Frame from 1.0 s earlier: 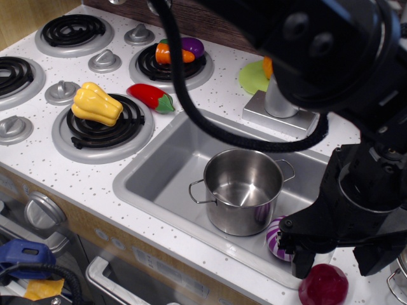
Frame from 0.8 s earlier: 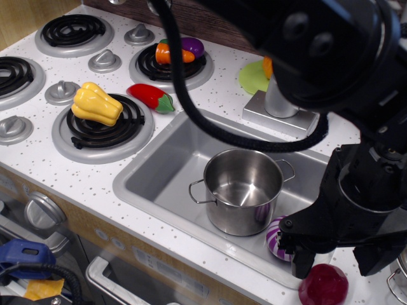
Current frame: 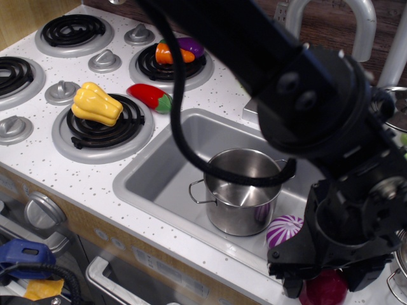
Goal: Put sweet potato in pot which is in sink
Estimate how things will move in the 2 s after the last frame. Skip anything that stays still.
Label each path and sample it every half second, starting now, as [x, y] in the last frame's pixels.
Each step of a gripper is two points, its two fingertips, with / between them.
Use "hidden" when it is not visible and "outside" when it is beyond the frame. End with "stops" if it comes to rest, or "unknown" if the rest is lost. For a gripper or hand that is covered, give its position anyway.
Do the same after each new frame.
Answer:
dark red sweet potato: [323, 287] [319, 279] [289, 226] [264, 177] [244, 182]
black robot gripper: [293, 297]/[354, 290] [291, 288]/[345, 282] [263, 227]/[317, 231] [241, 171]/[290, 180] [227, 156]/[273, 166]

